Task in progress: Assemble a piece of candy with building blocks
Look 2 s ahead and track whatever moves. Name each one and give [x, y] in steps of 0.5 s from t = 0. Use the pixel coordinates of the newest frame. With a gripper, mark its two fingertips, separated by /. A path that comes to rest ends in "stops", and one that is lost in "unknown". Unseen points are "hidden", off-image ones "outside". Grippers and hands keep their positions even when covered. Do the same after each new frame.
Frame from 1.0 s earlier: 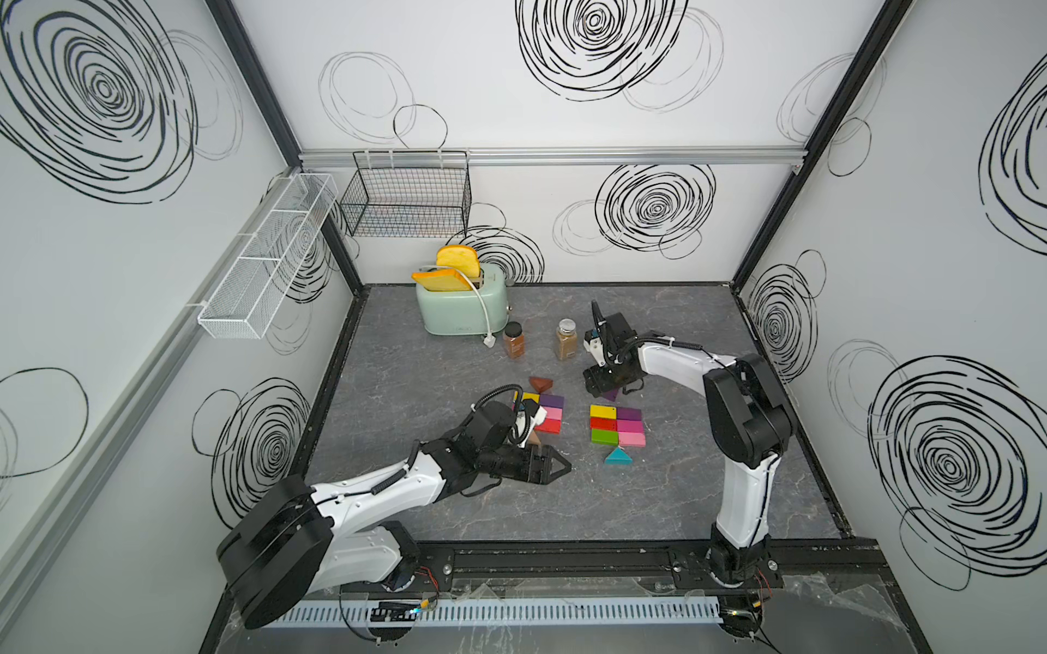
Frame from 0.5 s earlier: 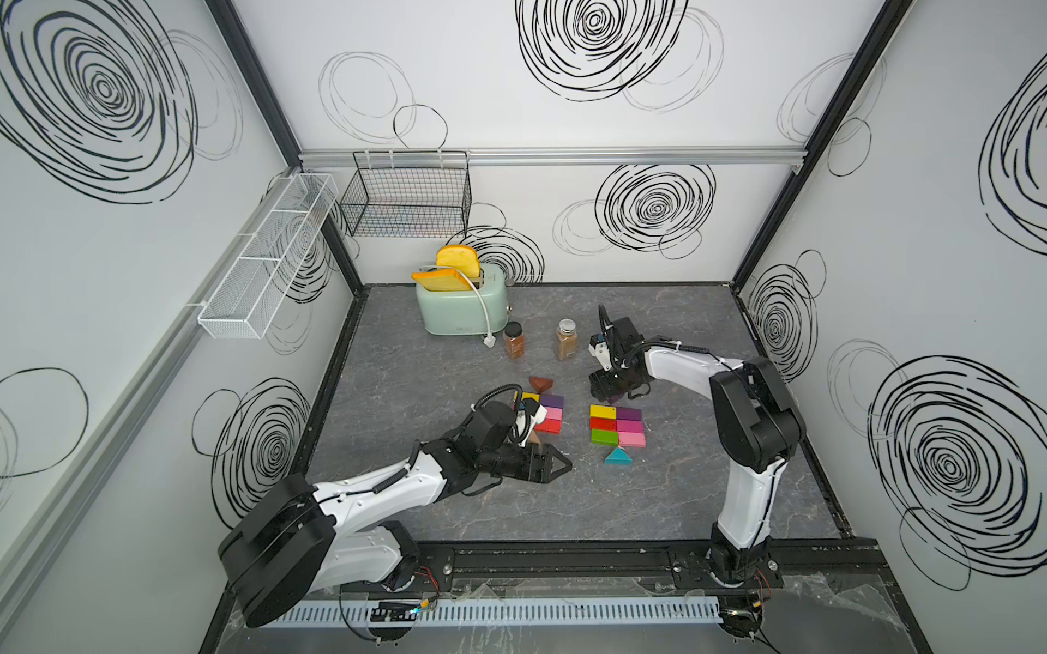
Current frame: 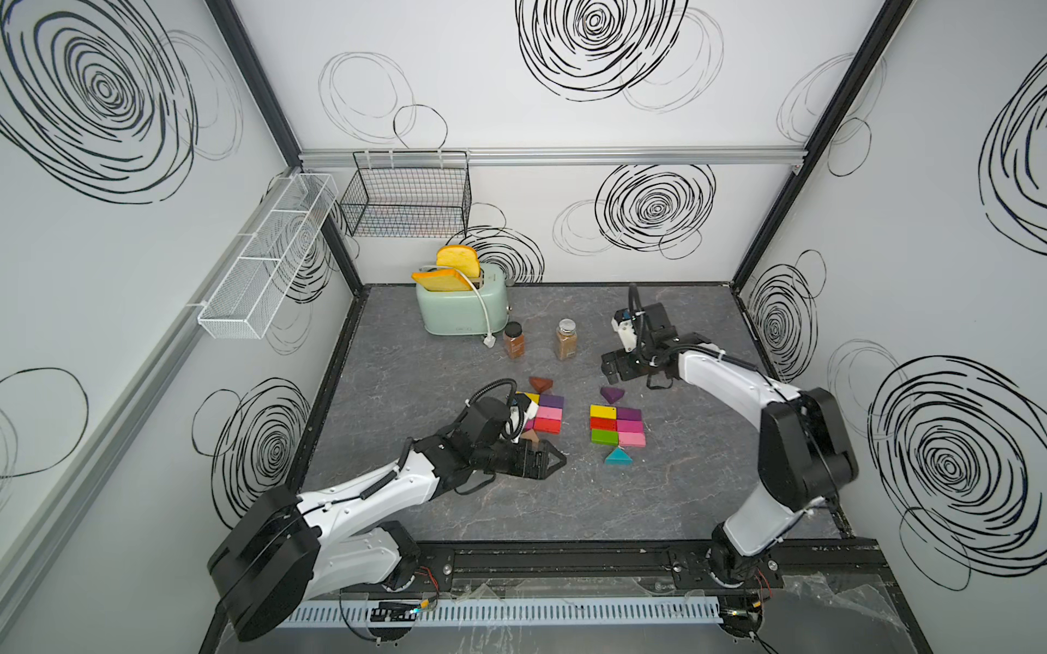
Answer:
left gripper: [566, 463]/[553, 446] [482, 399]/[469, 377] [450, 389]/[436, 363] [442, 398]/[429, 368] [451, 399]/[440, 367]
right gripper: [612, 383]/[602, 363] [664, 415]/[663, 386] [675, 416]/[674, 383] [672, 410]/[669, 377] [670, 405]/[672, 372]

